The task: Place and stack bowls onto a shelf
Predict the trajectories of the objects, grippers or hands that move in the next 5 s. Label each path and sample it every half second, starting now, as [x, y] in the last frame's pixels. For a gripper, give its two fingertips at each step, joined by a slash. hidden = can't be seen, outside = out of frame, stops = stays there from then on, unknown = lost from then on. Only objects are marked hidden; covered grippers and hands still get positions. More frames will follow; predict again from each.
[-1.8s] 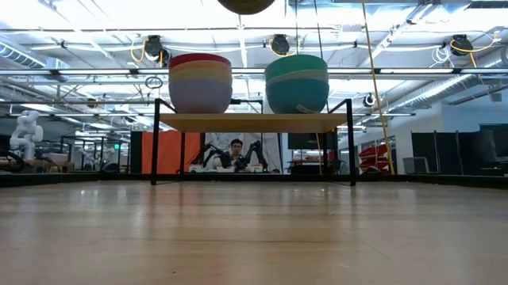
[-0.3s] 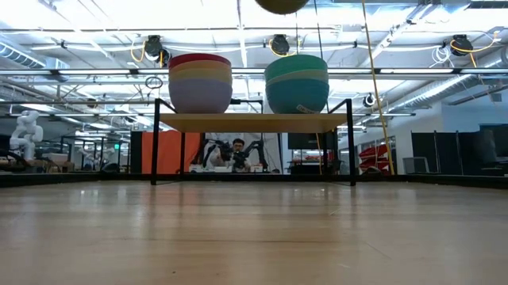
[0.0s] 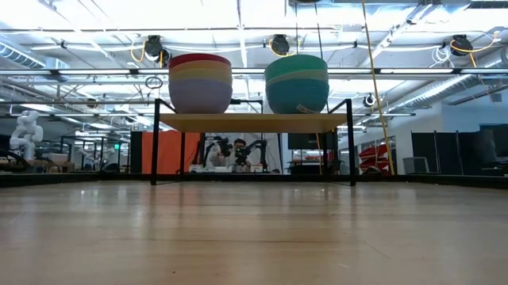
yellow bowl: [305, 0] hidden [298, 6] [302, 20] [303, 45] [302, 68] [302, 78] stops
robot's right gripper: outside outside outside [306, 23]/[306, 23] [302, 56]/[302, 56] [300, 81]/[300, 81] [297, 80]/[298, 81] [290, 57]/[290, 57] [290, 48]/[290, 48] [291, 71]/[291, 71] [293, 83]/[293, 83]

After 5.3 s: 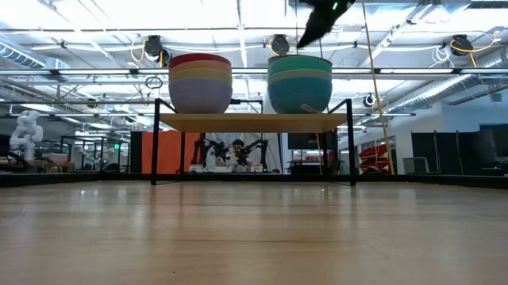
robot's right gripper: [296, 55]/[296, 55] outside outside outside outside outside outside outside outside [404, 28]/[404, 28] [386, 62]/[386, 62]

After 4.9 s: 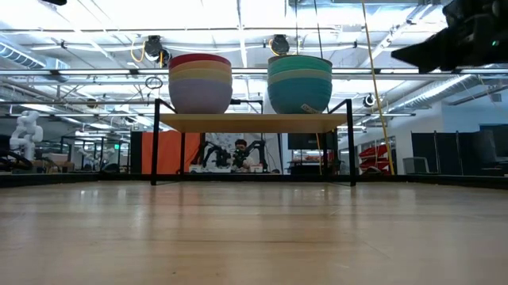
robot's left gripper: outside outside outside outside outside [15, 8]/[8, 6] outside outside outside stops
robot's right gripper: [389, 57]/[389, 57] [383, 79]/[383, 79] [383, 73]/[383, 73] [383, 76]/[383, 76] [382, 89]/[382, 89] stops

